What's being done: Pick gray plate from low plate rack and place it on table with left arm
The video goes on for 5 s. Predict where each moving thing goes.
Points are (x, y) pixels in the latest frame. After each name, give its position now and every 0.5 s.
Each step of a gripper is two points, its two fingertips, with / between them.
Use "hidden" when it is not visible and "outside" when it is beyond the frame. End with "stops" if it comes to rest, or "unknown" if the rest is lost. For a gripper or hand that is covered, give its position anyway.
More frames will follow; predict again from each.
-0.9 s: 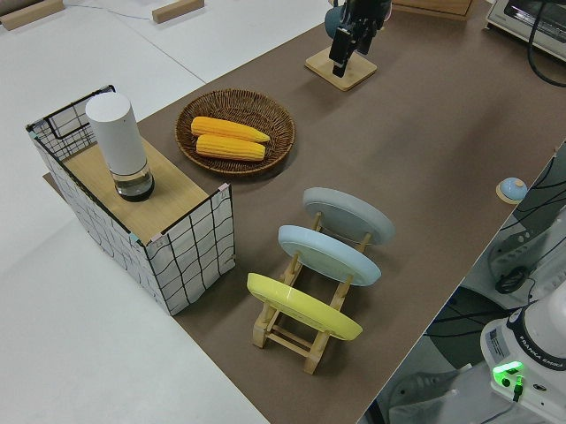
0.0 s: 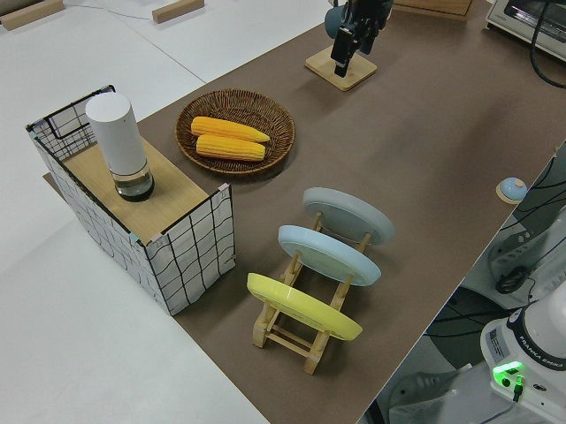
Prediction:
gray plate: (348, 216) (348, 216) (348, 216) (348, 216) (348, 216) (349, 215) (349, 214) (353, 206) (369, 169) (386, 133) (393, 124)
robot's left gripper: (362, 53)/(340, 74) (354, 82)/(332, 99) (344, 140)/(322, 149) (341, 180)/(319, 186) (349, 211)/(329, 221) (347, 209)/(334, 215) (344, 206)/(341, 208) (342, 196)/(339, 197) (349, 161)/(346, 162) (380, 128)/(377, 131) (384, 122)/(382, 126)

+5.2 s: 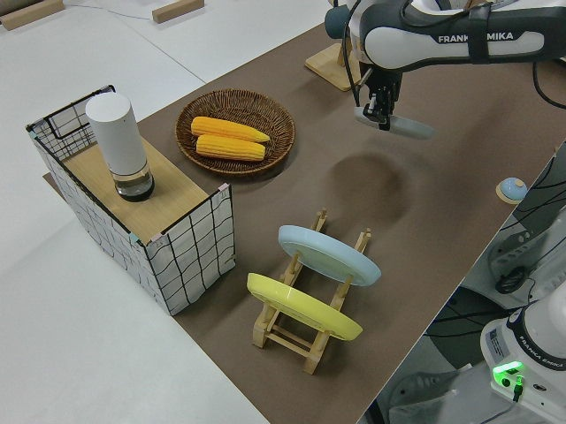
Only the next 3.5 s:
gray plate: (394, 124) (394, 145) (391, 155) (386, 163) stops
robot's left gripper: (386, 126)/(384, 129) (385, 148)/(383, 151) (382, 158)/(375, 167) (370, 126)/(351, 147) (354, 77)/(333, 97) (345, 58)/(323, 76) (347, 52)/(324, 69) (354, 47)/(331, 67)

